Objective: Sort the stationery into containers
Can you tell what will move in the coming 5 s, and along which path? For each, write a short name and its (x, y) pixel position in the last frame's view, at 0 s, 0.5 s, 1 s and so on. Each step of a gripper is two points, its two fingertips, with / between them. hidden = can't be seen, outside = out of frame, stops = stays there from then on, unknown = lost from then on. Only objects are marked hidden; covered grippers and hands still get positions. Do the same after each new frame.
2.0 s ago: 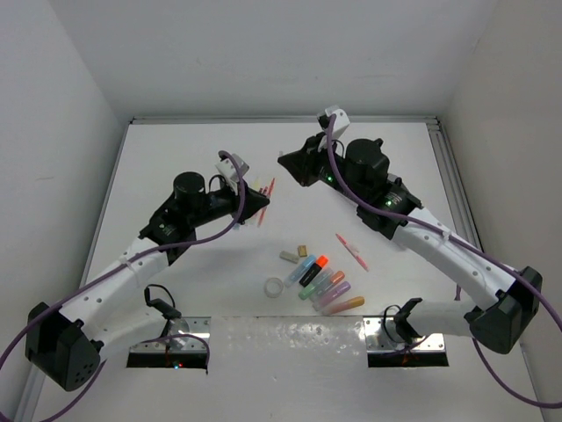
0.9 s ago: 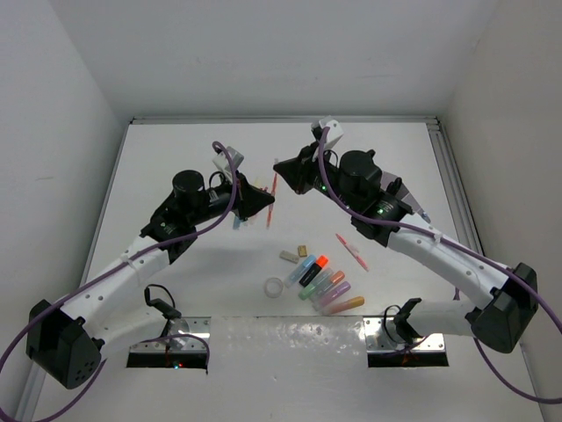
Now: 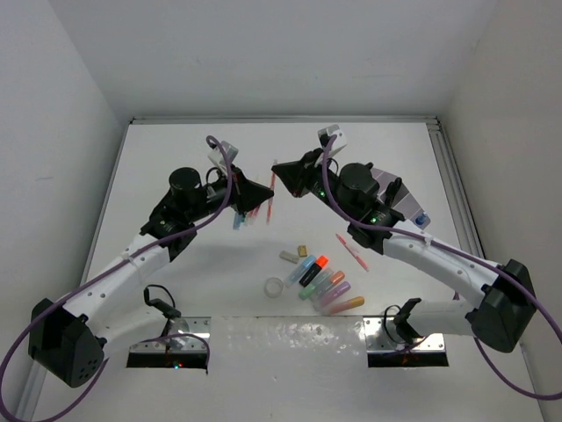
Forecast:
orange highlighter pen: (270, 196) (270, 195) (264, 169) (263, 164) (262, 165) (262, 175) (263, 179) (263, 180) (265, 181) (267, 184) (267, 186)
clear pen cap: (275, 164) (273, 168) (264, 143) (262, 139) (262, 141) (264, 152) (265, 155) (266, 157) (267, 158) (270, 161) hidden
robot's left gripper: (271, 189)/(272, 190) (270, 189)/(271, 190) (263, 163)/(264, 164) (262, 160)/(264, 161) (262, 162)/(263, 163) (262, 173)/(263, 174) (263, 176)/(264, 177) (264, 177)/(265, 179) (266, 178)/(267, 180) (268, 182)/(269, 183) (269, 184)/(270, 185)
robot's right gripper: (275, 166)/(276, 166) (272, 172)/(274, 172) (267, 231)/(268, 231) (274, 233)/(274, 232) (287, 216)/(288, 216) (292, 180)/(308, 172) (295, 182)/(312, 173) (296, 181)/(313, 173) (300, 179)/(317, 171) (295, 160)/(304, 155) (266, 157)/(280, 146)

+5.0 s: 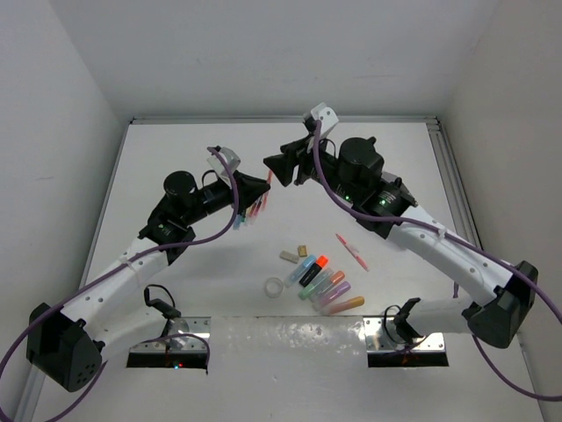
orange highlighter pen: (267, 186) (269, 185) (272, 183) (275, 181) (328, 163) hidden hidden hidden hidden (377, 183) (377, 183)
clear pen cap: hidden hidden hidden (278, 158) (333, 143) hidden hidden hidden hidden hidden hidden
robot's left gripper: (269, 184)/(270, 185) (270, 182)/(271, 183) (273, 182)/(274, 184) (277, 179)/(278, 181) (260, 165)/(282, 187) (243, 172)/(268, 189) (237, 175)/(263, 190) (225, 173)/(252, 185) (223, 172)/(250, 184) stops
robot's right gripper: (267, 156)/(281, 146) (268, 158)/(269, 157) (268, 161)/(272, 159) (269, 166)/(270, 165) (310, 151)/(312, 150) (391, 150)/(393, 150) (384, 134)/(386, 134) (388, 142)/(391, 142) (389, 158)/(391, 158) (389, 165)/(391, 165) (384, 164)/(392, 167)

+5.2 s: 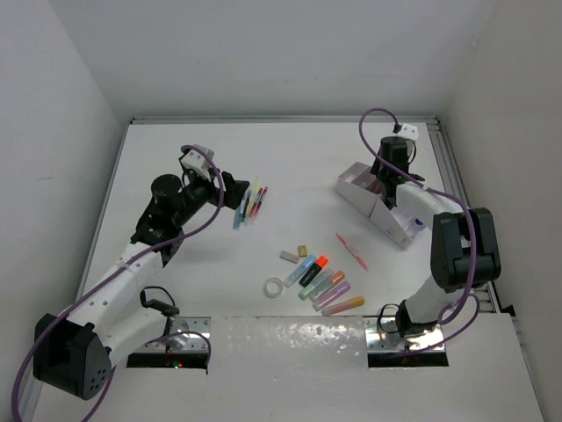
pink-red highlighter pen: (352, 252) (352, 252) (352, 252) (352, 252) (351, 250) (350, 247) (348, 244) (340, 217) (323, 184) (285, 177) (270, 177)
robot's left gripper: (220, 169)/(248, 182) (222, 170)/(249, 183) (236, 188)/(249, 196) (237, 190)/(252, 199) (236, 189)/(251, 198) (235, 188)/(251, 197) (235, 189)/(251, 199) (240, 192)/(254, 201) (247, 187)/(261, 198) (256, 184)/(266, 191) (260, 180)/(269, 186)
robot's right gripper: (382, 164)/(392, 167) (379, 139)/(400, 142) (345, 198)/(361, 193) (352, 252)/(366, 249) (350, 263)/(362, 260) (349, 263)/(355, 262) (349, 262)/(350, 262) (340, 228)/(341, 228) (322, 195)/(323, 194) (284, 191)/(285, 190) (269, 191)/(270, 191)

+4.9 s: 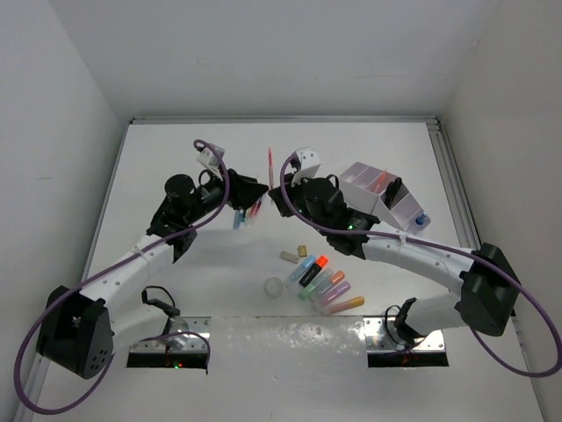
pink-red highlighter pen: (271, 176) (261, 180) (256, 182) (230, 179) (229, 179) (228, 183) stops
robot's left gripper: (259, 181)/(268, 187) (265, 180)/(269, 182) (263, 181)/(265, 182) (235, 179)/(237, 179) (234, 178)/(236, 179) (233, 182)/(235, 183) stops
robot's right gripper: (272, 190)/(273, 189) (263, 195)/(264, 194) (256, 203)/(271, 196) (344, 227)/(349, 232) (361, 235)/(364, 246) (361, 230)/(367, 232) (350, 234)/(366, 240) (358, 235)/(367, 248) (355, 240)/(365, 255) stops

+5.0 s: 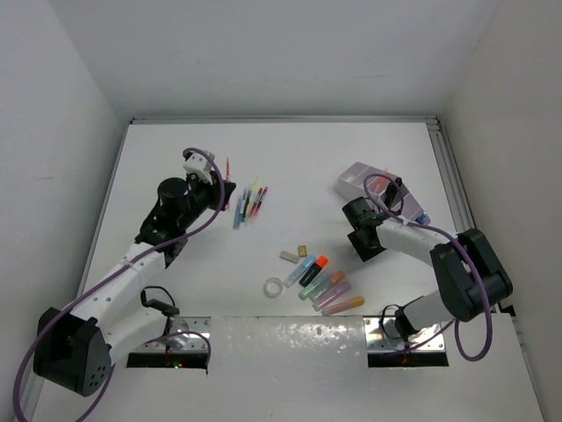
robot's right gripper: (356, 244)/(363, 254) (356, 245)/(363, 254) (358, 250)/(359, 250) (340, 234)/(341, 233) (334, 237)/(335, 235) (333, 240)/(334, 232) (333, 240)/(336, 227) (342, 195)/(349, 194) (340, 238)/(345, 246) (332, 235)/(336, 244) (335, 233)/(338, 242)

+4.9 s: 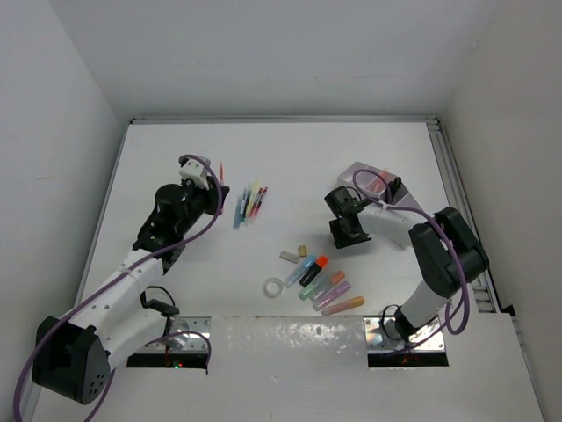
pink-red highlighter pen: (221, 187) (220, 187) (226, 193) (240, 203) (244, 204) (244, 202) (244, 201) (243, 199) (243, 199) (246, 201) (239, 179)
clear pen cap: hidden hidden hidden hidden (250, 158) (248, 161) (248, 165) (247, 167) (247, 169) (251, 174) (239, 154)
robot's left gripper: (225, 186)/(228, 187) (223, 185)/(226, 186) (229, 189)/(232, 190) (247, 202)/(248, 204) (251, 205)/(253, 207) (250, 202)/(252, 203) (250, 200)/(252, 202) (250, 198)/(252, 200) (248, 194)/(250, 195) (252, 198)/(253, 199) (246, 170)/(248, 171)
robot's right gripper: (335, 233)/(338, 243) (337, 237)/(338, 238) (329, 223)/(330, 223) (279, 161)/(281, 160) (255, 156)/(256, 156) (248, 158)/(249, 158) (250, 163)/(251, 163) (250, 164)/(251, 163) (247, 168)/(248, 167) (250, 176)/(251, 175) (245, 233)/(245, 232)

